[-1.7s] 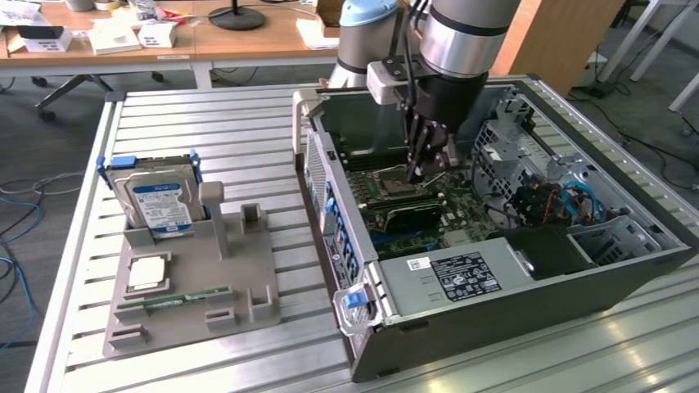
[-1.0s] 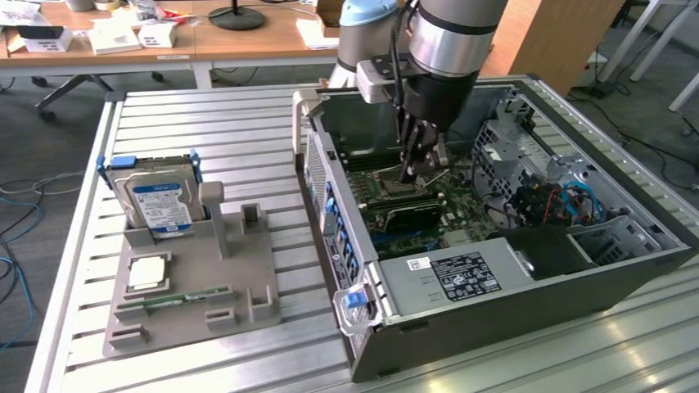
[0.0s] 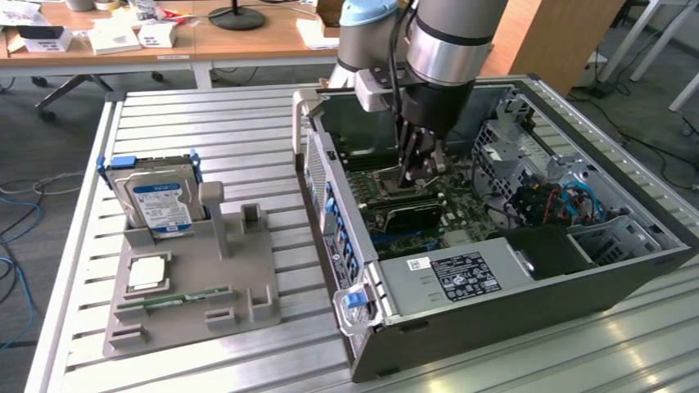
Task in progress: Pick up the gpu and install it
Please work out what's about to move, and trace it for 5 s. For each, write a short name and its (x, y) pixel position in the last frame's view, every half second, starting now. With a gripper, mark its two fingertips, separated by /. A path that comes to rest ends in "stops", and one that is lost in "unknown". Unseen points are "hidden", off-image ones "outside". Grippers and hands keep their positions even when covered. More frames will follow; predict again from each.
gripper: (405, 183)/(405, 184) (404, 188)/(404, 188) (402, 192)/(403, 192) (402, 195)/(402, 195) (401, 197)/(401, 197) stops

